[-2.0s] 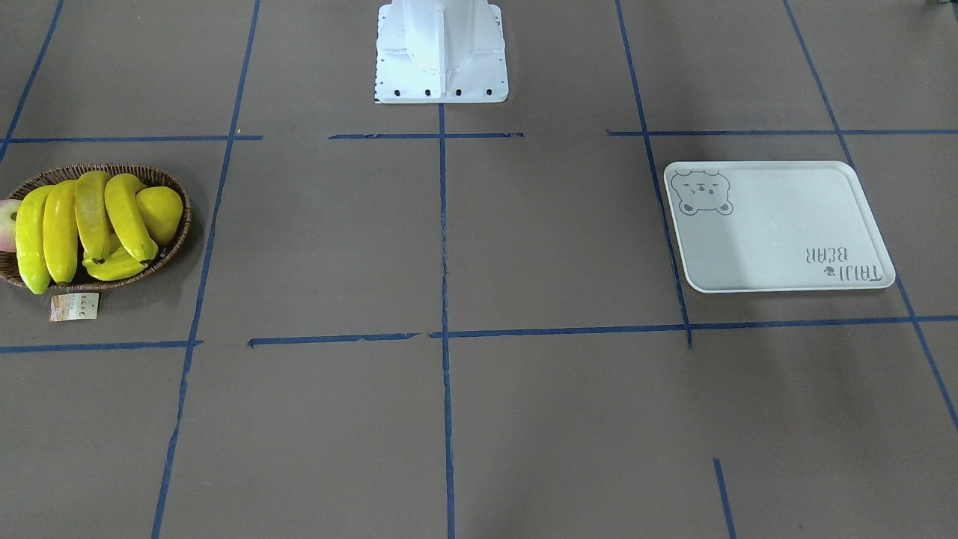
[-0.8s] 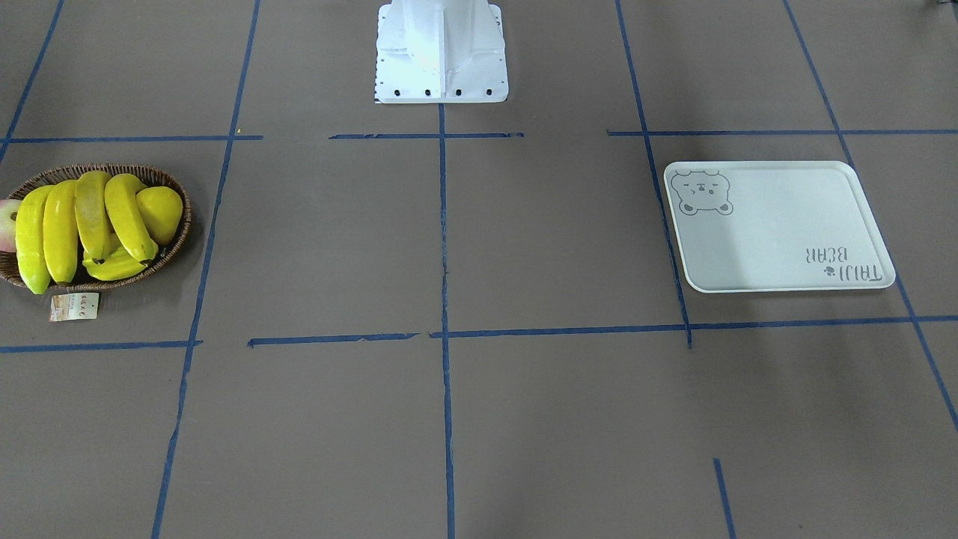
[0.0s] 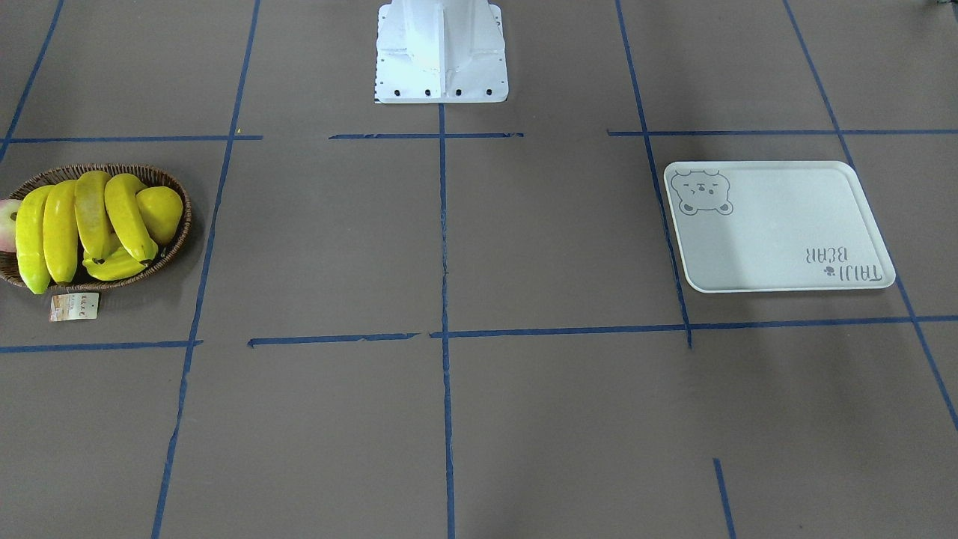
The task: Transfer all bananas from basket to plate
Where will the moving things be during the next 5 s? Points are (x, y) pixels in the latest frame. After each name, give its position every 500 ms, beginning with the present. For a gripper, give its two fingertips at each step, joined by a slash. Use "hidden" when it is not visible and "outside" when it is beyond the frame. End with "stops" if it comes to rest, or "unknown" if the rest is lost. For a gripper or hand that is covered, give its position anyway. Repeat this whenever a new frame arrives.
darker yellow banana: (93, 216) (93, 216) (93, 216) (93, 216) (93, 216) (93, 216) (93, 216) (93, 216) (90, 215) (82, 213) (74, 210)
robot's right gripper: outside outside outside (40, 197)/outside (109, 186)/(50, 206) (116, 183)/(62, 200) (141, 184)/(97, 200) (159, 189)/(117, 205) (159, 192)/(117, 208) (143, 186)/(101, 201) (140, 186)/(98, 200)

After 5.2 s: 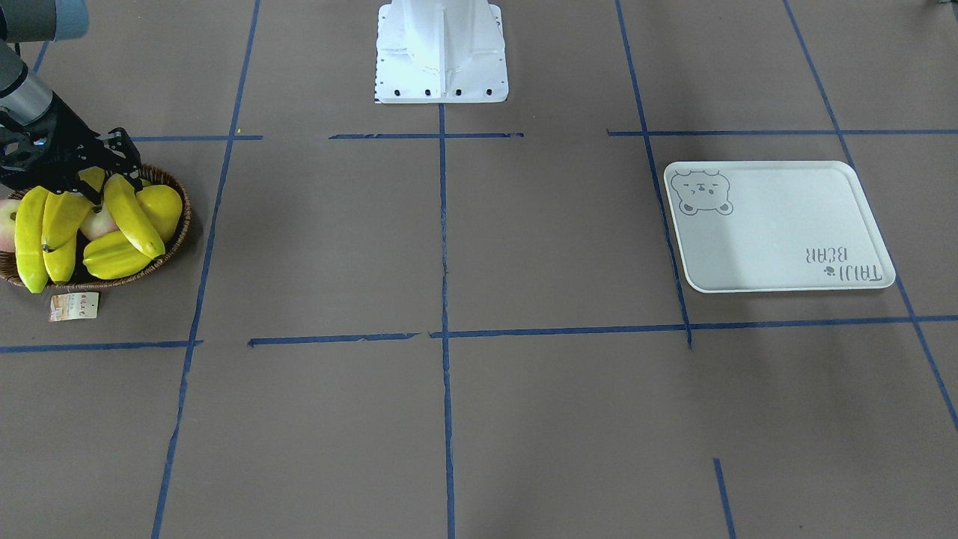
yellow banana with long stem: (132, 216) (134, 216) (136, 217) (139, 218) (164, 205) (192, 190) (244, 179) (337, 172) (377, 158) (407, 147) (416, 145)
robot's left gripper: outside outside outside outside outside outside outside/(925, 175) (767, 217)/(725, 200) (564, 175)/(525, 160) (490, 148)/(449, 131) (464, 152)/(422, 136)
robot's right gripper: (140, 188)/(101, 201) (142, 190)/(103, 203) (141, 193)/(104, 205) (138, 196)/(115, 204) (126, 174)/(102, 183) (136, 153)/(114, 166) (257, 152)/(236, 163) (342, 143)/(322, 153) (388, 129)/(367, 139) (411, 118)/(390, 128) (425, 112)/(404, 122)

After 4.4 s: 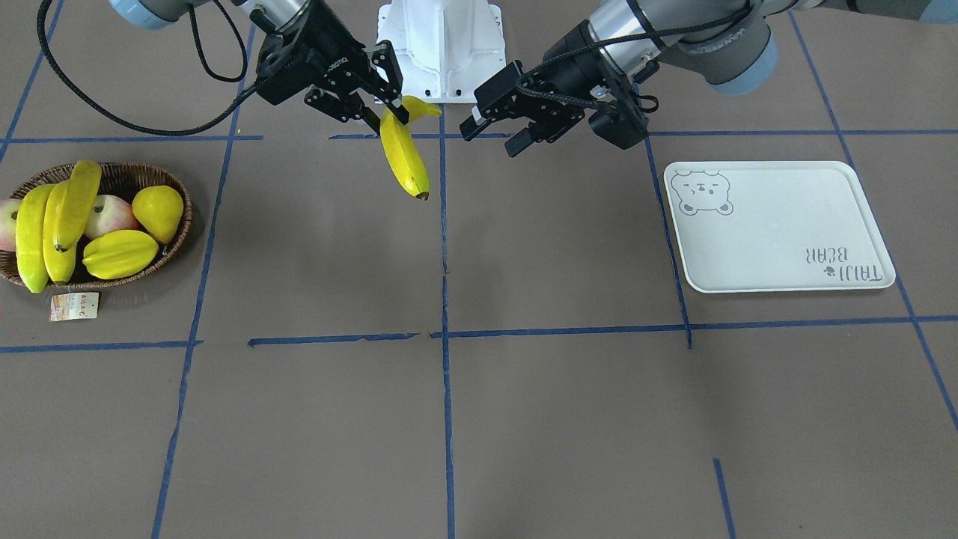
yellow banana with long stem: (404, 148) (413, 146) (422, 143) (430, 141) (430, 139) (463, 162) (586, 192) (752, 222) (810, 223) (848, 225) (845, 230)
robot's left gripper: (507, 151)/(465, 135) (467, 150)/(424, 134) (456, 152)/(414, 139) (444, 146)/(405, 134) (431, 150)/(416, 145) (449, 166)/(434, 162) (581, 219)/(566, 221) (760, 240)/(745, 244) (853, 242)/(838, 248) (857, 240)/(843, 246) (860, 238)/(834, 249)
robot's right gripper: (405, 120)/(385, 131) (422, 113)/(401, 124) (428, 110)/(408, 121) (430, 109)/(410, 120) (434, 103)/(403, 119) (439, 92)/(389, 118) (401, 102)/(347, 121) (348, 121)/(291, 134) (338, 120)/(280, 132) stops

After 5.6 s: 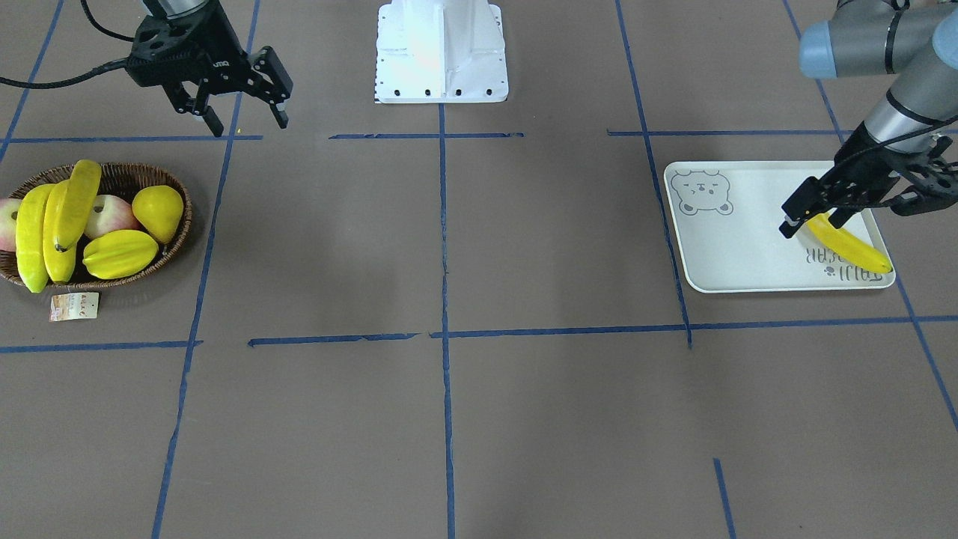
darker yellow banana: (75, 204) (75, 204) (75, 204) (75, 204) (75, 204) (75, 204) (75, 204) (76, 206) (90, 181) (109, 142) (255, 133)
robot's left gripper: (829, 226)/(783, 234) (697, 209)/(654, 214) (653, 199)/(609, 200) (618, 190)/(574, 189) (617, 190)/(573, 190) (616, 191)/(572, 190) (614, 192)/(570, 191) (612, 194)/(568, 193) (608, 195)/(565, 194) (607, 197)/(563, 196) (579, 191)/(536, 185)
robot's right gripper: (283, 126)/(224, 135) (189, 145)/(124, 148) (129, 183)/(61, 178) (84, 190)/(12, 186) (98, 194)/(27, 191) (108, 193)/(39, 191) (110, 188)/(43, 186) (103, 188)/(57, 187) (94, 173)/(64, 172) (132, 124)/(100, 125) (278, 108)/(250, 116)

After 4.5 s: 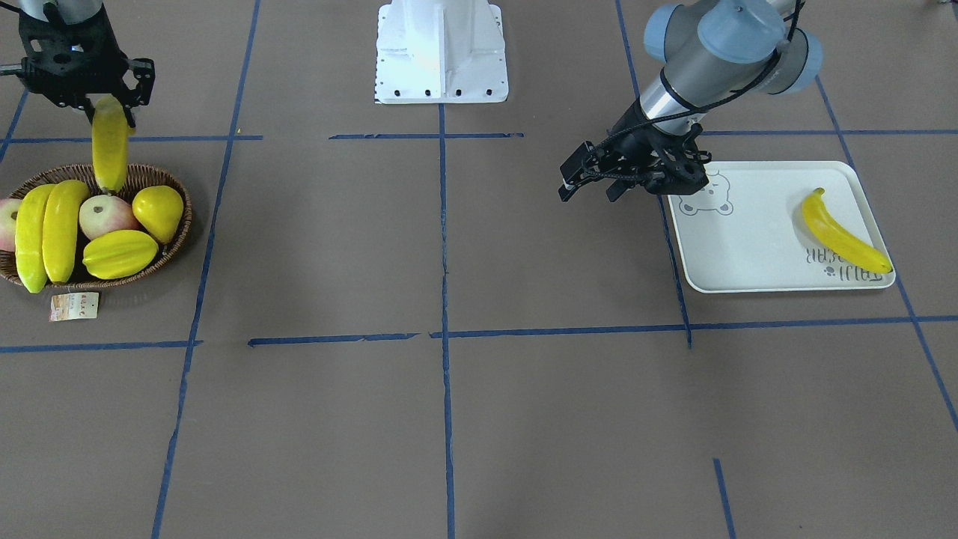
darker yellow banana: (109, 142) (256, 133) (349, 120) (406, 105) (421, 102) (424, 102) (424, 103) (436, 111) (486, 142) (537, 174) (591, 202)
robot's left gripper: (607, 197)/(563, 196) (579, 191)/(535, 184) (527, 169)/(492, 156) (457, 140)/(422, 123) (439, 128)/(405, 112) (430, 120)/(402, 107) (428, 116)/(402, 102) (425, 117)/(405, 106) (425, 122)/(412, 116) (459, 160)/(446, 156) (602, 224)/(588, 226)
robot's right gripper: (132, 124)/(101, 125) (278, 108)/(250, 115) (388, 94)/(365, 106) (426, 79)/(405, 92) (439, 75)/(417, 88) (439, 75)/(418, 89) (439, 76)/(418, 90) (438, 77)/(417, 91) (445, 66)/(403, 93) (443, 62)/(394, 93) (398, 86)/(345, 111)

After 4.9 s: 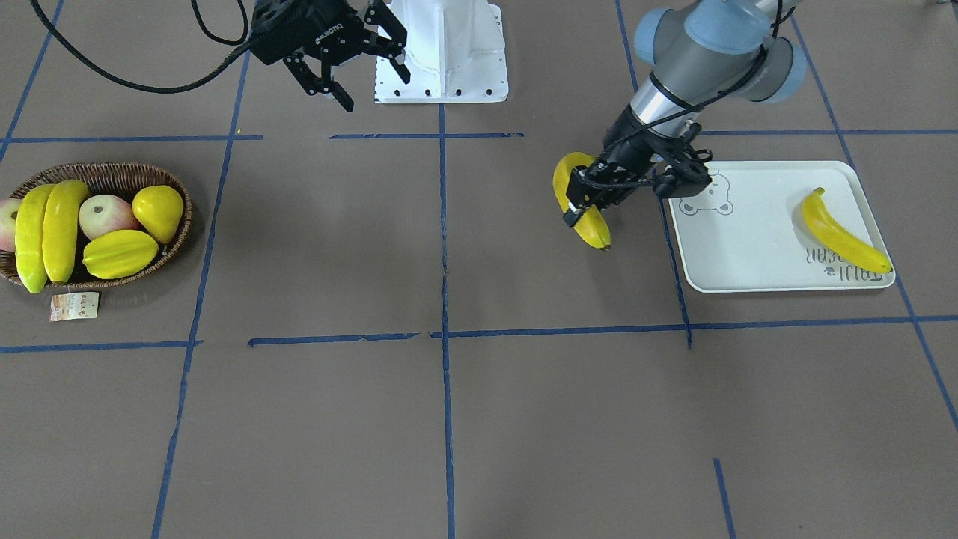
darker yellow banana: (579, 201) (656, 209) (732, 217) (795, 224) stops
robot's left gripper: (578, 219)/(564, 220) (733, 234)/(718, 237) (792, 241)/(776, 245) (800, 241)/(783, 246) (829, 230)/(785, 239) (825, 214)/(783, 218) (796, 215)/(755, 219) (781, 213)/(739, 216) stops
robot's right gripper: (409, 81)/(357, 107) (347, 118)/(290, 131) (316, 139)/(258, 148) (309, 143)/(250, 152) (256, 159)/(195, 167) (145, 172)/(77, 180) (94, 180)/(25, 187) (87, 194)/(25, 202) (82, 199)/(40, 205) (83, 199)/(48, 204) (83, 199)/(50, 203)

